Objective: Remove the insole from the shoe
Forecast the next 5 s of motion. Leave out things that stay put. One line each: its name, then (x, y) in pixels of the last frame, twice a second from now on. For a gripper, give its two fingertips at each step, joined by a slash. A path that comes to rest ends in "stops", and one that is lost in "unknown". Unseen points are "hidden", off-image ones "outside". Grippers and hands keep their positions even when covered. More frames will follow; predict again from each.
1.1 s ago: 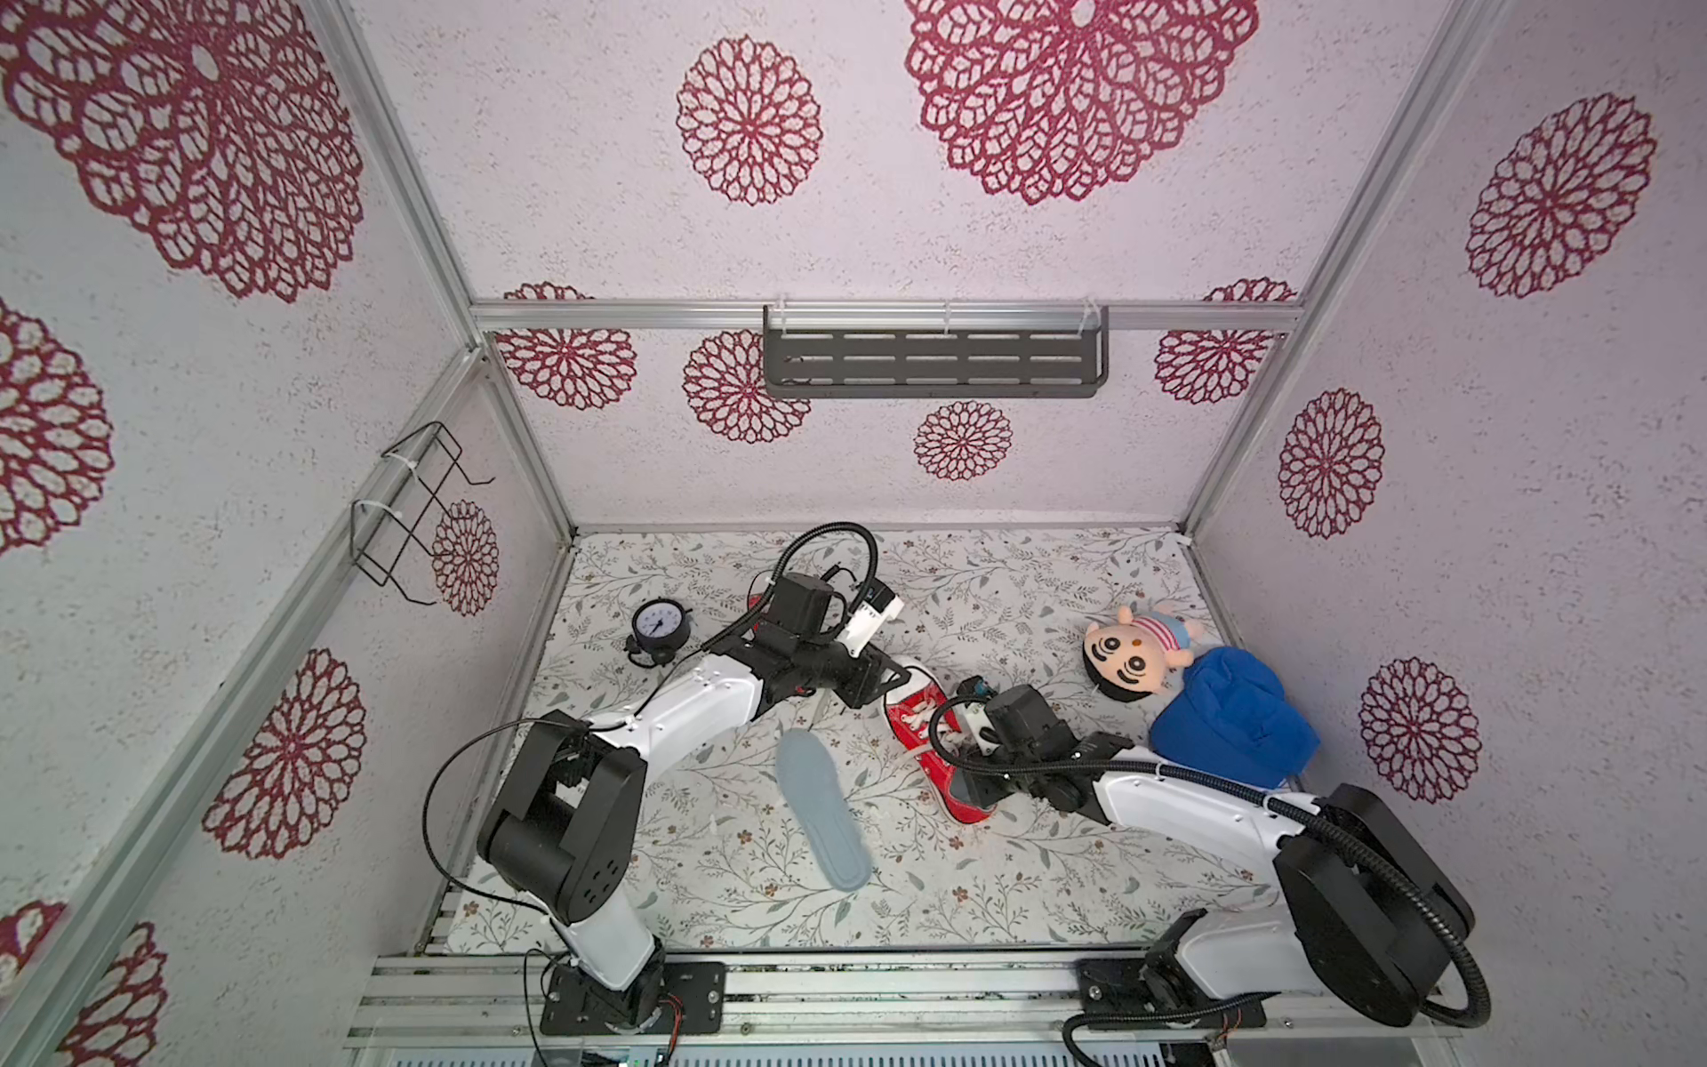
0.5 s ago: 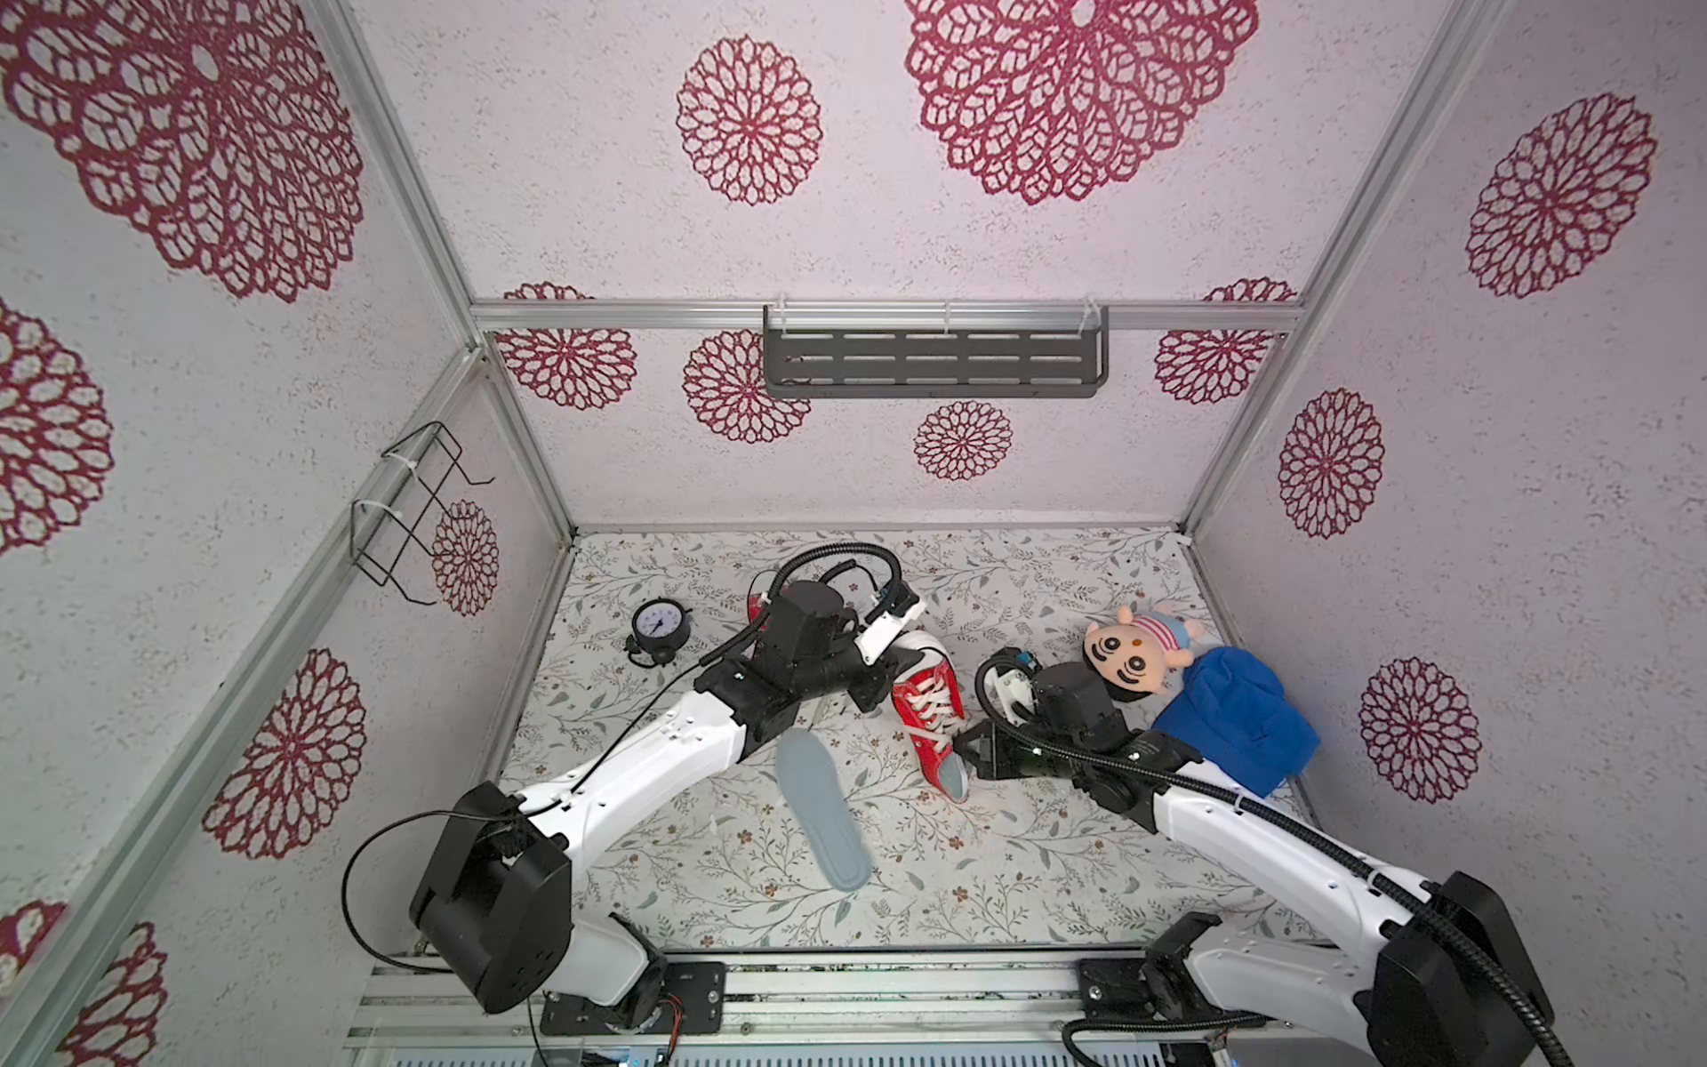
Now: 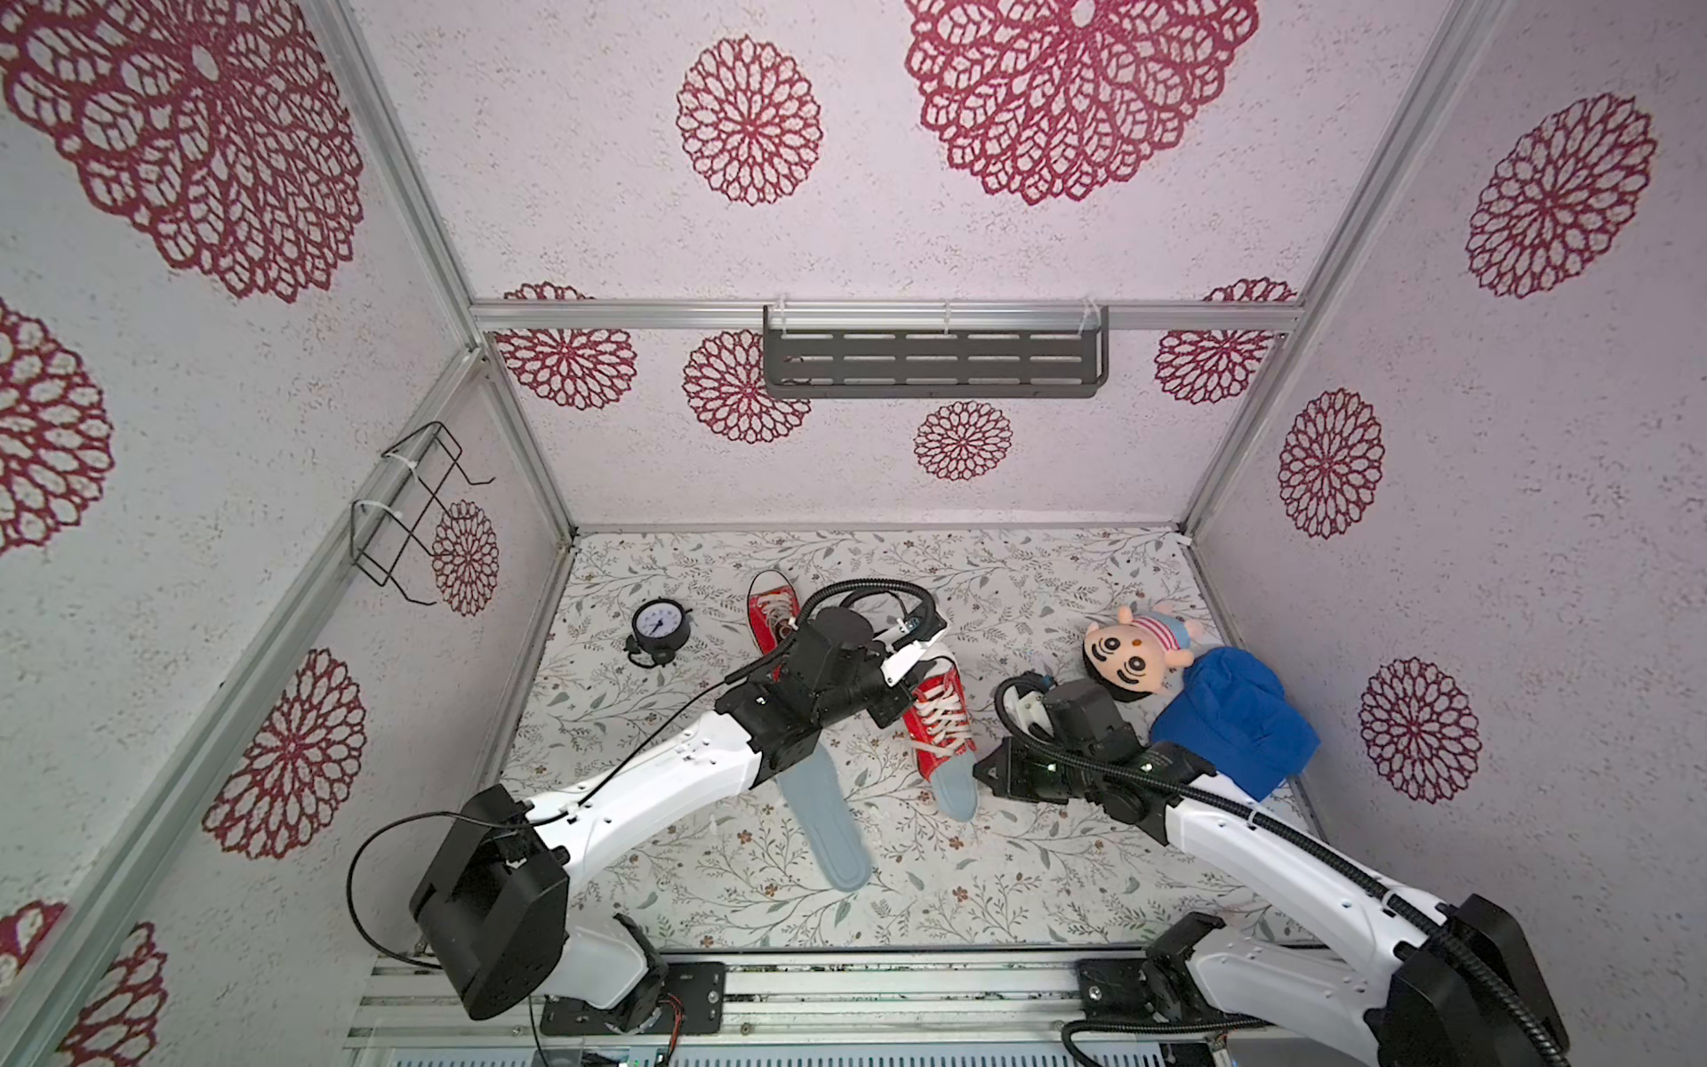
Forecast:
red sneaker with white laces: (936, 712) (923, 704) (901, 683) (788, 590) (779, 595) (837, 664) (875, 699) (891, 638) (871, 622) stops
grey-blue insole: (947, 747) (971, 816) (968, 798) (905, 774) (884, 778) stops
robot's left gripper: (913, 641)/(927, 659) (894, 632)/(909, 648) (869, 611)/(886, 624) (679, 513)/(703, 519) (696, 544)/(716, 551) (774, 589)/(787, 599) (822, 606)/(834, 622) (690, 569)/(757, 596) (623, 628)/(704, 637) (624, 642)/(704, 648) (627, 657)/(701, 648)
robot's right gripper: (975, 777)/(977, 777) (982, 804)/(1016, 804) (987, 809)/(989, 809) (934, 790)/(936, 790) (893, 779)/(915, 781) (948, 660)/(975, 649) (877, 677)/(880, 673) (900, 621)/(904, 623) (881, 600)/(886, 603) (869, 610)/(877, 617) (929, 578)/(976, 596)

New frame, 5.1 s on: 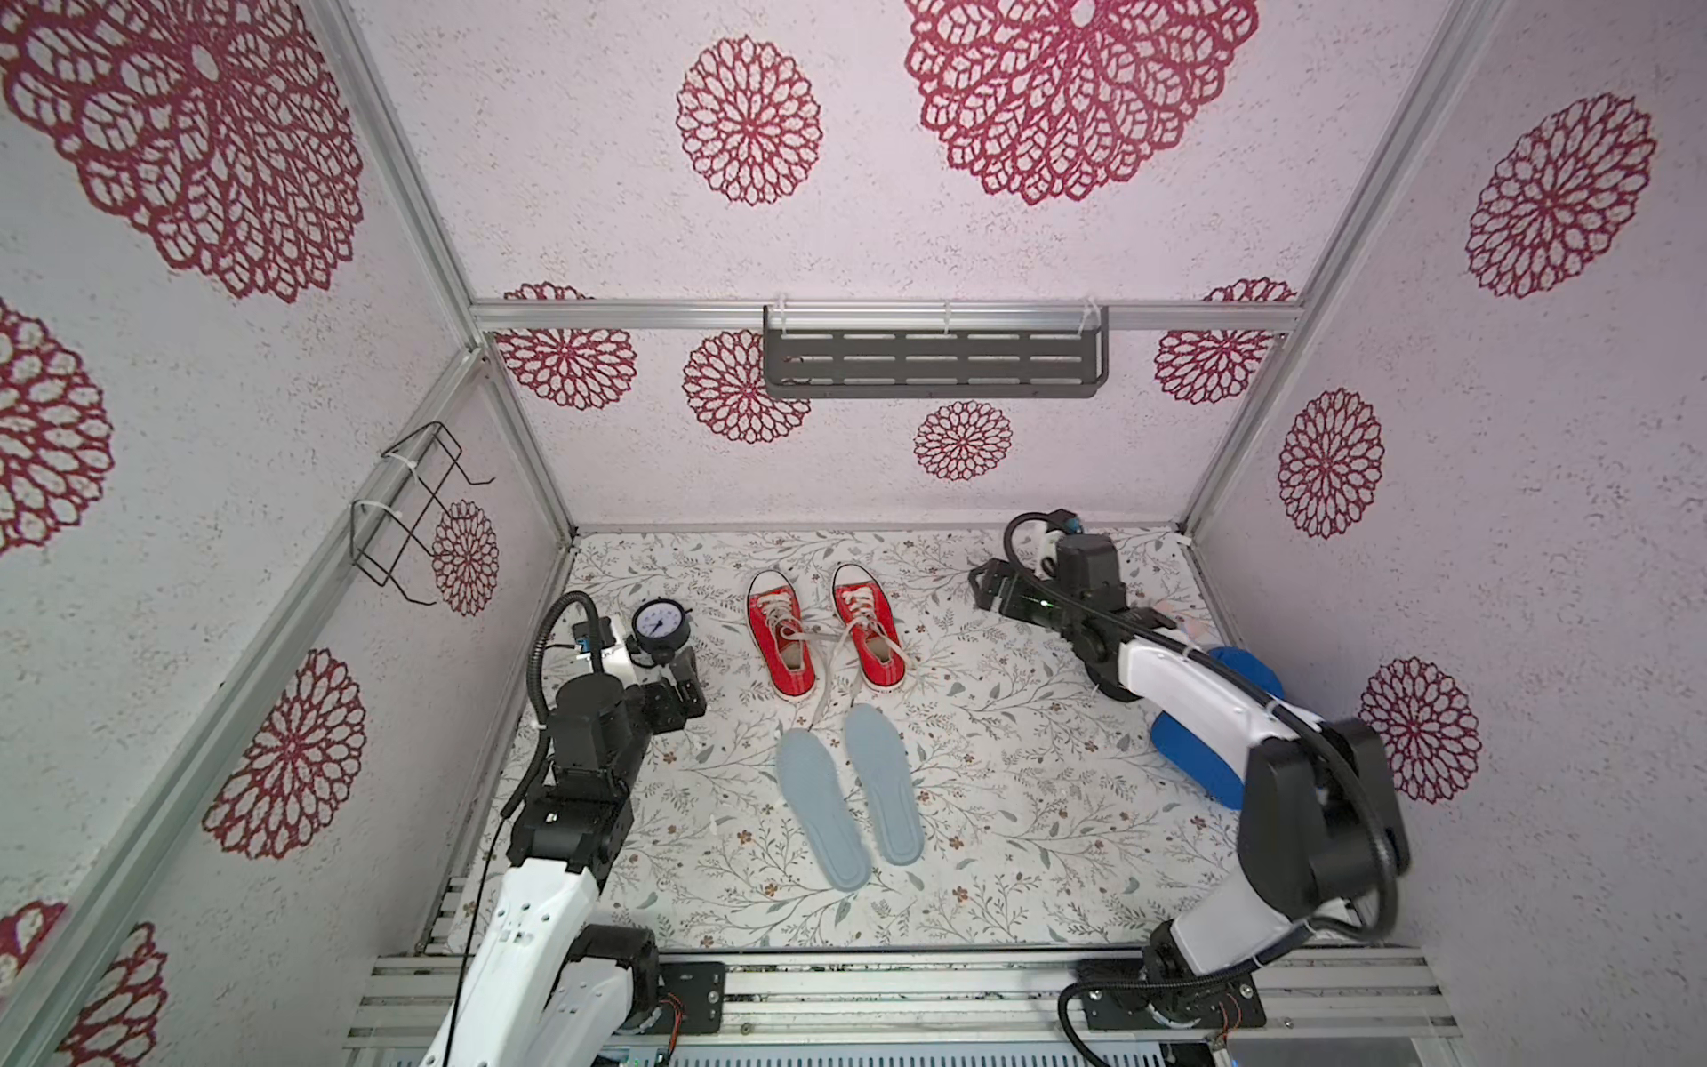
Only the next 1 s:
robot's left gripper: (617, 667)/(690, 651) (570, 699)/(641, 675) (586, 678)/(653, 663)
robot's right gripper: (969, 575)/(1022, 590) (1073, 694)/(1141, 696) (1096, 678)/(1163, 685)

